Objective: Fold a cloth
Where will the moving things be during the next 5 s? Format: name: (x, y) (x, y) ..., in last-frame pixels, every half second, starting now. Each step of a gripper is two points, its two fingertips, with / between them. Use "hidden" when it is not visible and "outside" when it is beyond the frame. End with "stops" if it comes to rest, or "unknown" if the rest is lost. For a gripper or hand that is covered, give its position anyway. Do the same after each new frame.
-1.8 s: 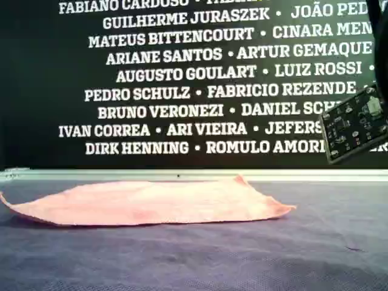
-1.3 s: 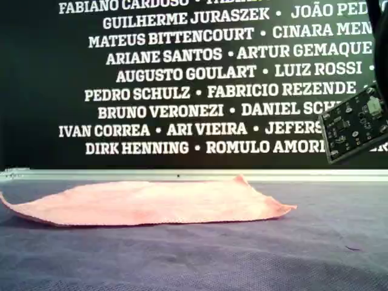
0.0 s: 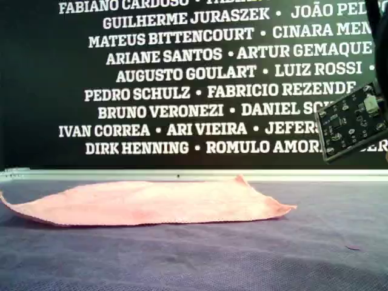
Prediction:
left gripper: outside outside outside outside outside (0, 212)/(10, 187) (3, 213)/(16, 188) (9, 214)/(27, 189) (15, 215)/(37, 190) (15, 215)/(37, 190) (10, 230)/(31, 207)
right gripper: outside outside outside outside outside (307, 217)/(295, 193) (304, 217)/(291, 194) (297, 217)/(285, 195) (291, 217)/(279, 196) (283, 217)/(273, 199) (281, 218)/(272, 201)

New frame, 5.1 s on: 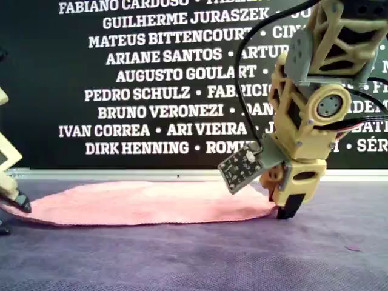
pink cloth: (152, 204) (152, 204) (152, 204) (156, 206) (162, 208) (168, 208) (169, 200) (169, 195) (171, 193) (173, 190) (174, 188)
left gripper: (8, 233)/(30, 212) (15, 225)/(35, 212) (27, 220)/(38, 212) (30, 222)/(36, 214) (25, 229)/(30, 219) (14, 217)/(22, 208) (63, 203)/(71, 197) (89, 184)/(95, 181) (100, 182)/(105, 176) (103, 178)/(108, 173) (104, 175)/(109, 170)
right gripper: (281, 218)/(272, 201) (281, 218)/(272, 203) (273, 218)/(266, 208) (276, 223)/(271, 213) (291, 232)/(286, 219) (287, 209)/(281, 200) (277, 198)/(273, 193) (264, 190)/(260, 186) (256, 184)/(253, 180) (255, 177)/(252, 173) (258, 173)/(254, 169)

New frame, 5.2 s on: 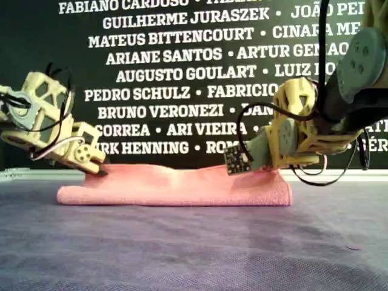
pink cloth: (174, 187) (168, 190) (159, 184) (166, 189) (172, 194) stops
left gripper: (104, 175)/(109, 170) (105, 173)/(113, 156) (106, 150)/(113, 133) (93, 134)/(101, 117) (79, 118)/(89, 101) outside outside outside outside outside outside
right gripper: (259, 173)/(255, 169) (261, 171)/(252, 160) (284, 142)/(273, 133) (285, 128)/(278, 118) (287, 113)/(282, 102) outside outside outside (355, 104)/(350, 97) (337, 139)/(331, 131) (320, 178)/(311, 163)

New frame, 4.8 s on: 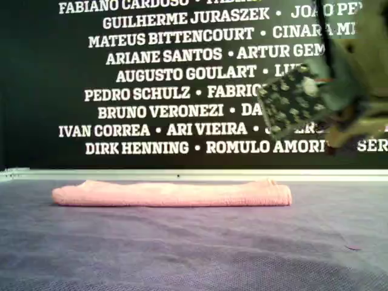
pink cloth: (172, 194) (172, 194) (172, 194) (172, 194) (173, 194) (174, 194) (174, 194) (174, 195) (174, 197) (174, 200) (173, 205)
left gripper: outside (28, 199)/(45, 181) (49, 191)/(63, 173) (50, 204)/(64, 187) (61, 207)/(74, 188) (67, 205)/(79, 188) (68, 205)/(76, 191) (65, 207)/(71, 194) (61, 210)/(66, 196) (53, 213)/(58, 199) (35, 221)/(41, 206)
right gripper: (333, 156)/(327, 147) (299, 210)/(287, 186) (284, 209)/(273, 185) (274, 203)/(264, 180) (270, 208)/(261, 186) (268, 207)/(258, 187) (266, 207)/(260, 192) (269, 209)/(264, 195) (274, 211)/(268, 198) (279, 213)/(273, 200) (291, 215)/(284, 201)

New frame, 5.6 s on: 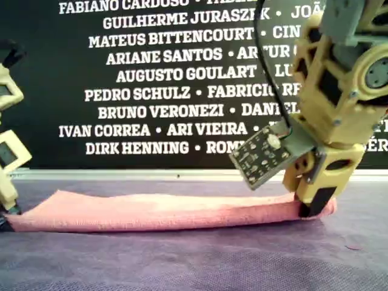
pink cloth: (172, 212) (172, 213) (172, 218) (172, 218) (172, 218) (172, 218) (172, 218) (172, 218) (160, 208) (120, 205) (87, 207)
left gripper: (12, 230)/(19, 215) (6, 223)/(17, 207) (0, 228)/(2, 204) outside outside outside outside outside outside outside outside
right gripper: (305, 217)/(298, 202) (310, 216)/(303, 200) (334, 230)/(315, 205) (342, 222)/(328, 205) (350, 214)/(341, 205) (336, 226)/(319, 201) (321, 236)/(303, 211) (315, 238)/(305, 219) (244, 172)/(237, 164) (127, 159)/(121, 152) (28, 178)/(22, 171)

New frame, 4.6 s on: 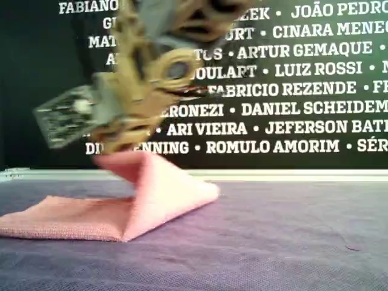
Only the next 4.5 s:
pink cloth: (111, 204) (81, 207) (72, 211) stops
right gripper: (102, 159)/(96, 153) (9, 182)/(4, 175) (0, 192)/(0, 183) (47, 186)/(35, 173) (168, 117)/(160, 110) (239, 131)/(229, 121) outside outside outside outside

